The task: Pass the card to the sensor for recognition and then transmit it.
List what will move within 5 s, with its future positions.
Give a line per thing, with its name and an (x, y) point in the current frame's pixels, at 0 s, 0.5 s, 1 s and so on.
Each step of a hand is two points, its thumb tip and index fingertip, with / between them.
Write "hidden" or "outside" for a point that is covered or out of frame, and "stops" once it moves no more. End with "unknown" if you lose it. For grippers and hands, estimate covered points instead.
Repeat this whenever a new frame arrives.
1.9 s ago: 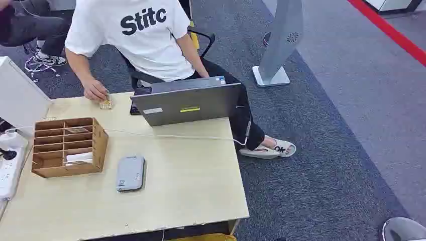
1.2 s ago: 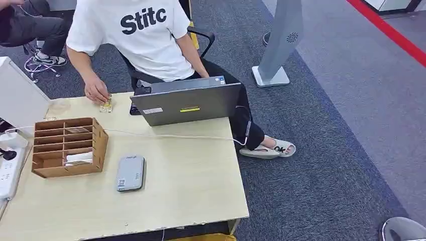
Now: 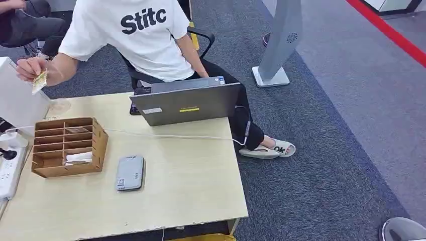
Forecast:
yellow patterned card: (39, 82) (49, 111) (57, 134) hidden hidden hidden hidden hidden hidden (55, 144) (51, 139)
robot hand: outside outside (66, 159)/(48, 142) (71, 165)/(60, 154) (75, 171)/(73, 167) (92, 169)/(94, 165) (108, 175)/(85, 148) (100, 175)/(68, 142) (81, 165)/(49, 132) (60, 154)/(29, 122) (46, 145)/(31, 129)
human hand on the left: (45, 68)/(38, 74) (57, 97)/(49, 100) (64, 120)/(57, 121) (57, 119)/(51, 119) (49, 118)/(44, 117) (44, 107)/(41, 110) (54, 116)/(47, 117) (52, 116)/(45, 118) (53, 123)/(52, 123) (56, 134)/(61, 130) (53, 135)/(61, 132)

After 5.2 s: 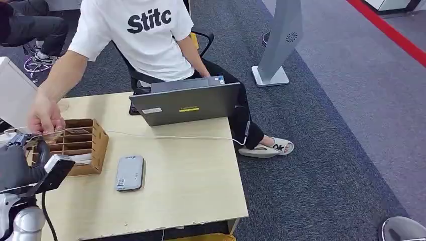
yellow patterned card: (49, 135) (91, 139) (118, 141) (121, 150) (123, 153) (127, 153) (119, 142) (74, 106) (30, 87) (67, 95) (93, 104)
robot hand: (42, 141)/(37, 136) (85, 144)/(80, 138) (113, 143)/(112, 137) (117, 151)/(116, 145) (120, 154)/(120, 148) (125, 154)/(124, 147) (115, 143)/(113, 135) (69, 107)/(66, 99) (20, 93)/(16, 80) (30, 110)/(23, 80) (59, 136)/(52, 96)
human hand on the left: (51, 134)/(59, 131) (65, 116)/(56, 120) (60, 117)/(49, 120) (97, 107)/(91, 110) (100, 108)/(95, 110) (101, 109)/(96, 111) (98, 103)/(93, 108) (74, 83)/(72, 95) (29, 84)/(33, 94) (64, 92)/(63, 98) (88, 100)/(84, 105)
bystander's hand: outside (33, 1)/(31, 5) (34, 41)/(31, 47) (35, 51)/(33, 57) (39, 52)/(36, 57) (42, 51)/(39, 56) stops

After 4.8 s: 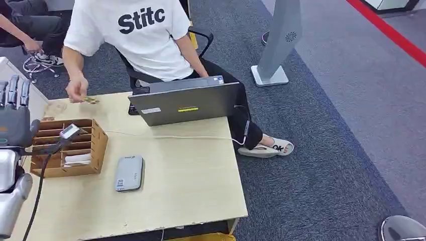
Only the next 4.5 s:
yellow patterned card: (90, 100) (98, 110) (102, 114) stops
thin brownish card: hidden hidden hidden hidden hidden hidden hidden (82, 144) (21, 79) hidden
robot hand: (37, 120)/(27, 80) (92, 160)/(90, 121) (109, 179)/(110, 140) (95, 180)/(95, 139) (84, 176)/(83, 140) (84, 172)/(84, 146) (85, 167)/(85, 152) (82, 150)/(83, 142) (22, 85)/(18, 78) outside
human hand on the left: (85, 97)/(81, 101) (94, 106)/(89, 111) (97, 110)/(91, 116) (97, 111)/(90, 116) (92, 113)/(86, 119) (83, 117)/(76, 124) (73, 122)/(67, 130) (67, 124)/(61, 132) (50, 106)/(41, 114) (9, 76)/(7, 87)

